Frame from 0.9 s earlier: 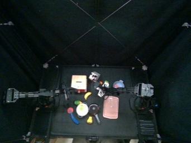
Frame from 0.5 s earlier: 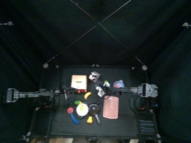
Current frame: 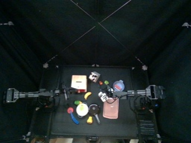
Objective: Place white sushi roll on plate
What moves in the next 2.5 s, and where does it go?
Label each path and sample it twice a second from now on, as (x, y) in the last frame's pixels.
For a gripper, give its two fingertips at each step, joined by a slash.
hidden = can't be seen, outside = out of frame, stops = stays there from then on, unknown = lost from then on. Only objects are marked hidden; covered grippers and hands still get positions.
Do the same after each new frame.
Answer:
white slotted spatula: (105, 95) (111, 100) (113, 103) (113, 104) stops
robot's right gripper: (100, 97)/(104, 94) (105, 101)/(110, 99) (110, 105)/(115, 104) stops

